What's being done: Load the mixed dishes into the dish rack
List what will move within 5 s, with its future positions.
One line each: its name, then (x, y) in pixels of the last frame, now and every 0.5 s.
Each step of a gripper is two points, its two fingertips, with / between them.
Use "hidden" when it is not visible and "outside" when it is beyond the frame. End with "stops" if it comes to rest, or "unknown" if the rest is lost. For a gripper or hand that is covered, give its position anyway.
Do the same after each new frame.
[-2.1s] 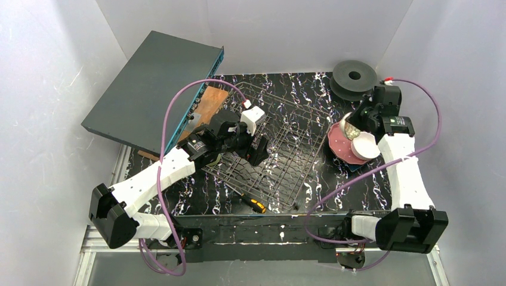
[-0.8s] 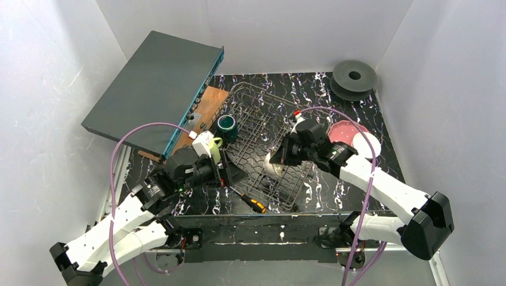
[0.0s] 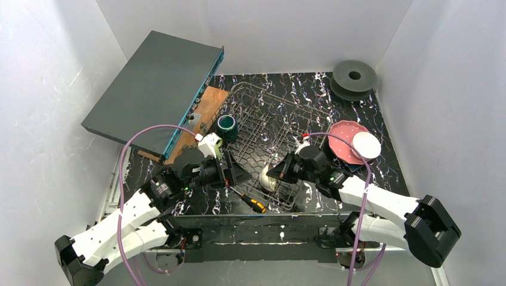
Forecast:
scalloped cream bowl: (269, 178) (271, 178) (275, 178) (279, 181) (286, 184) stops
round white bowl: (366, 145) (366, 145) (366, 145) (366, 145) (366, 145) (366, 145) (366, 145) (366, 146) (366, 147) (367, 148) (356, 142)
robot's left gripper: (235, 178)/(252, 176) (236, 178)/(252, 176) (237, 178)/(254, 176) (238, 179)/(255, 177) (241, 161)/(260, 166) (254, 127)/(274, 142) (246, 135)/(264, 152) (243, 130)/(261, 148) stops
robot's right gripper: (268, 173)/(268, 173) (274, 172)/(274, 172) (281, 175)/(281, 175) (289, 182)/(292, 184) (301, 174)/(312, 175) (315, 151)/(334, 154) (349, 123)/(367, 133) (350, 134)/(361, 140) (351, 140)/(355, 142) (355, 139)/(356, 139) (337, 128)/(337, 128)

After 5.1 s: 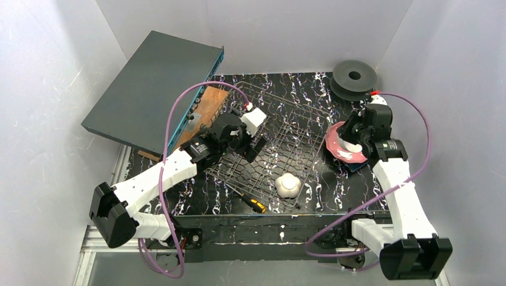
round white bowl: (351, 140) (306, 138) (281, 148) (278, 153) (280, 152) (282, 151) (284, 151) (289, 151) (295, 151) (298, 151) (298, 152)
robot's right gripper: (339, 129)/(340, 129) (301, 128)/(301, 128) (271, 147)/(271, 147) (274, 147)/(274, 147) (278, 143)/(278, 144) (278, 141)/(279, 142) (283, 146)/(285, 148) (291, 148)/(297, 152) (298, 148)/(309, 153) (307, 148)/(320, 153) (328, 141)/(346, 147)

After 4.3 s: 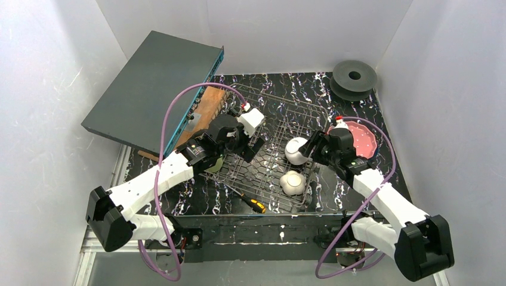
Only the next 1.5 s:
robot's right gripper: (300, 149)/(312, 154) (309, 149)/(324, 153) (339, 136)/(356, 145) (364, 140)/(375, 156)

